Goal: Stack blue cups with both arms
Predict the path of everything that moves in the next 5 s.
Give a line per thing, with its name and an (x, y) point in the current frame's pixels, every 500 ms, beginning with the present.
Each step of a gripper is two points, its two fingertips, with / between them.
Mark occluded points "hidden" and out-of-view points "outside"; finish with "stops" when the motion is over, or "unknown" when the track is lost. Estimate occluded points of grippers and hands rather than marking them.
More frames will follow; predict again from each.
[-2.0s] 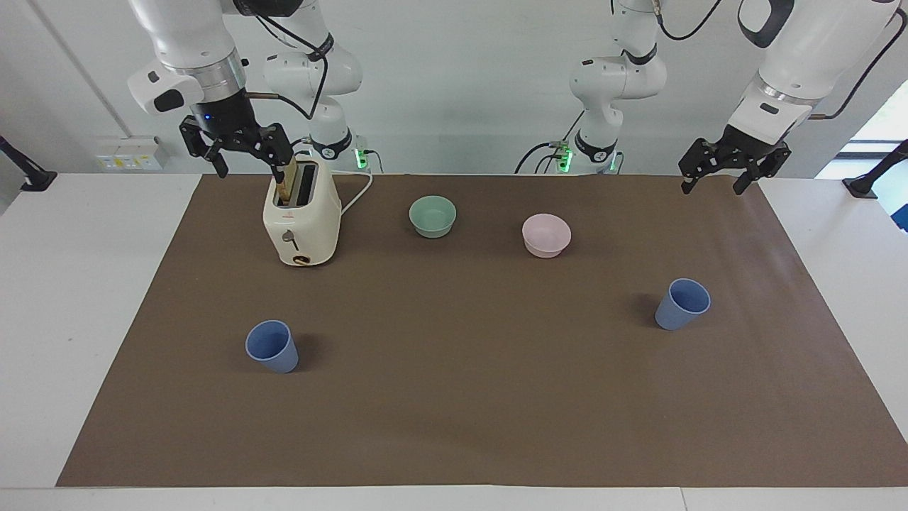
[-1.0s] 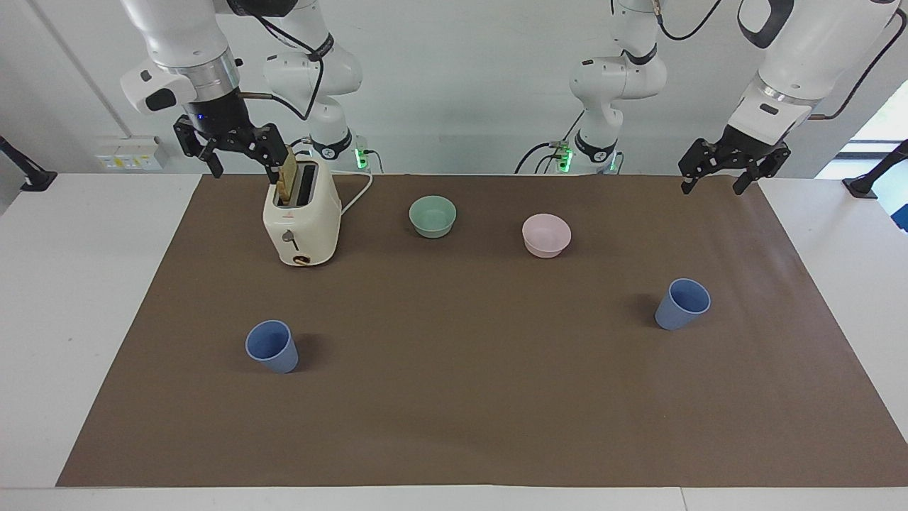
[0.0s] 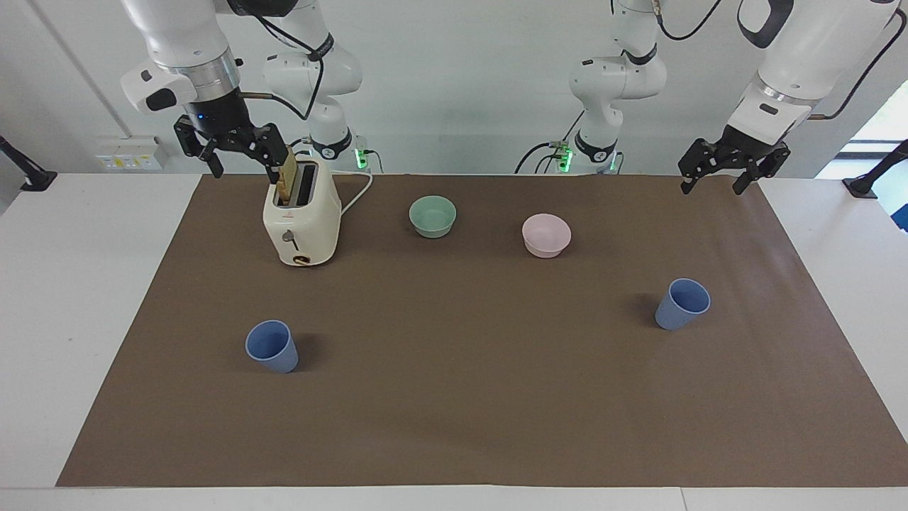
robot's left gripper: (688, 190)/(736, 190) (689, 190)/(737, 190) (689, 190)/(737, 190) (689, 191)/(737, 190) (721, 211)/(766, 206) (733, 258)/(772, 249) (707, 290)/(742, 279) (693, 298)/(724, 286) (691, 296)/(712, 287) (697, 297)/(698, 296) (707, 291)/(709, 291)
robot's right gripper: (222, 174)/(274, 180) (222, 175)/(274, 180) (222, 175)/(274, 180) (221, 175)/(273, 180) (221, 175)/(273, 180) (220, 176)/(273, 182) (219, 182)/(271, 188) (209, 222)/(261, 227) (202, 270)/(251, 275) (211, 302)/(258, 307) (221, 316)/(266, 321)

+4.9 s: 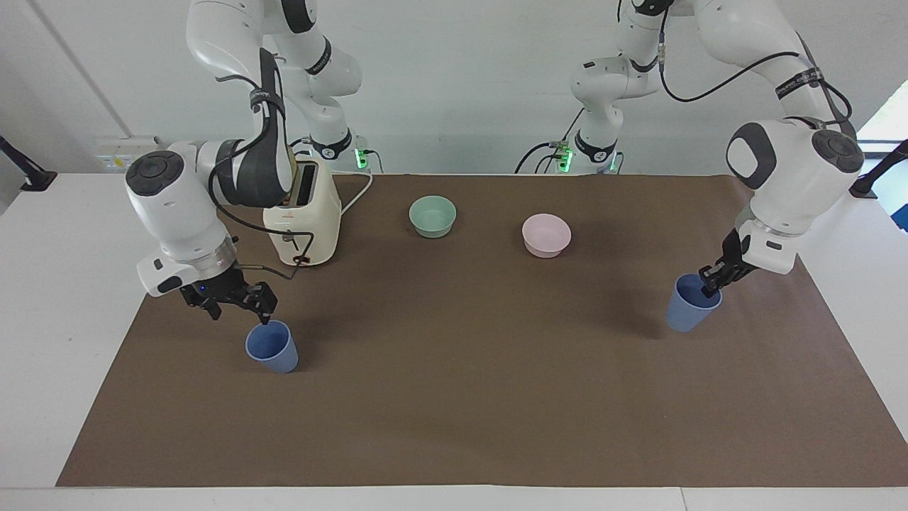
blue cup: (271, 346) (271, 346) (271, 346) (271, 346) (270, 346) (268, 345) (285, 321) (330, 291) (390, 266) (462, 255) (481, 258)
blue cup: (694, 302) (633, 295) (527, 300) (498, 301) (490, 299) stops
robot's left gripper: (708, 294)/(710, 294) (647, 287)/(649, 286) (542, 291)/(544, 290) (513, 293)/(514, 293) (502, 292)/(504, 291) (499, 295)/(512, 291) (522, 295)/(558, 283) (593, 260)/(635, 251) (641, 235)/(686, 230) (671, 218)/(718, 216) (689, 186)/(739, 185)
robot's right gripper: (219, 316)/(265, 321) (223, 317)/(268, 321) (221, 327)/(264, 331) (227, 335)/(264, 339) (246, 340)/(249, 340) (247, 340)/(249, 340) (259, 314)/(262, 315) (301, 269)/(304, 269) (367, 252)/(369, 252) (445, 243)/(448, 243) (459, 247)/(462, 247)

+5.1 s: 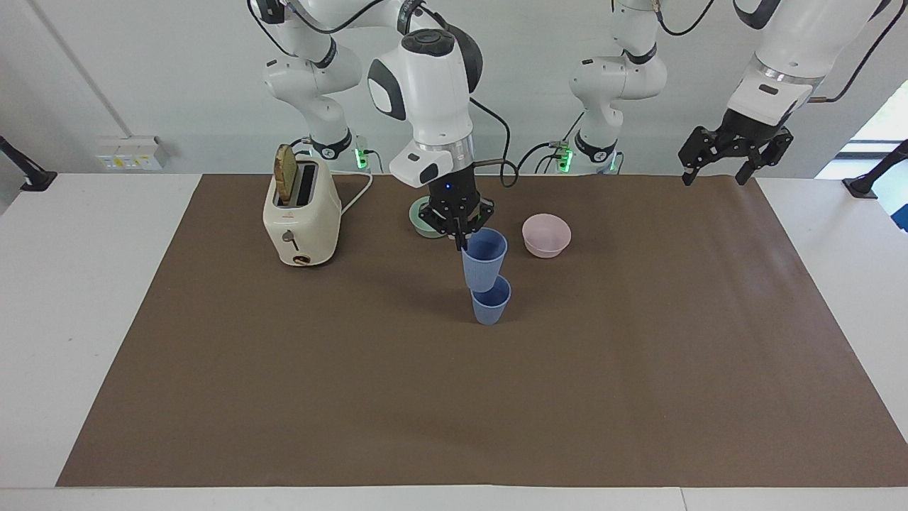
blue cup: (482, 260) (489, 275) (493, 272) (494, 271) (491, 275) (490, 291) stops
robot's left gripper: (690, 181)/(740, 180) (693, 172)/(743, 171) (690, 168)/(739, 168) (686, 165)/(735, 165) stops
robot's right gripper: (461, 249)/(464, 249) (466, 266)/(468, 266) (472, 262)/(474, 262) (472, 263)/(475, 262) (471, 266)/(473, 266) (464, 267)/(478, 266) (409, 247)/(455, 248) (304, 191)/(354, 195) (266, 171)/(319, 176) (251, 168)/(304, 173) (235, 163)/(288, 169)

